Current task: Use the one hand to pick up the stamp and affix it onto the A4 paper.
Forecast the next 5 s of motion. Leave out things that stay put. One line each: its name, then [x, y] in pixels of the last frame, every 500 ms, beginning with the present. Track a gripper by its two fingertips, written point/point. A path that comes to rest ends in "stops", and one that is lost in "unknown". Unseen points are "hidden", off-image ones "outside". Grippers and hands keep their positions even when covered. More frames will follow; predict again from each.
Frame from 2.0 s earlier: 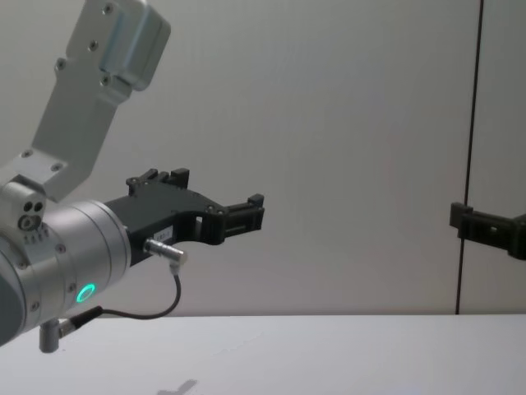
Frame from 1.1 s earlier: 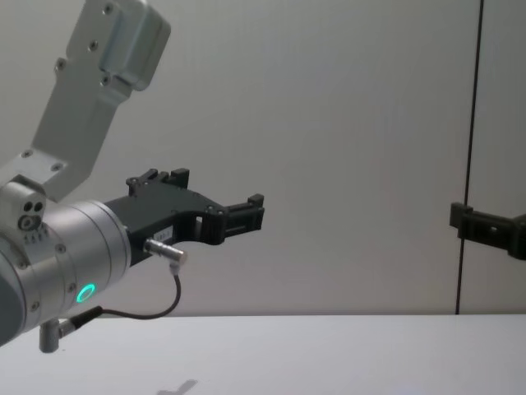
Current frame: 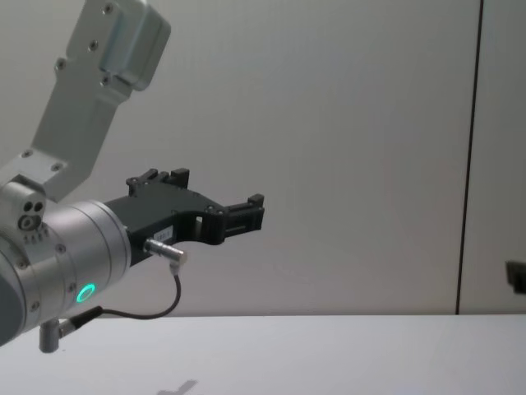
wooden stamp: hidden hidden hidden hidden hidden hidden hidden hidden [505, 285] [454, 310] [412, 368]
right gripper: [511, 270]/[524, 248] outside outside outside outside outside outside outside [491, 276]/[510, 269] [438, 302]/[458, 294] [398, 364]/[419, 353]

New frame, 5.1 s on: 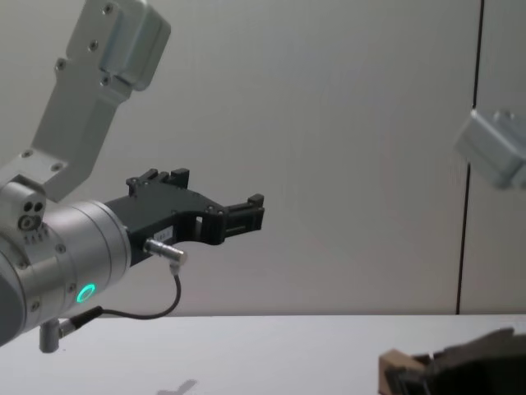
wooden stamp: [405, 380] [417, 393] hidden hidden hidden hidden [390, 304] [442, 298] hidden hidden hidden
right gripper: [392, 377]/[413, 365] [405, 393]/[427, 393] outside outside outside outside [376, 301]/[398, 292] [428, 297]/[449, 287] outside outside outside

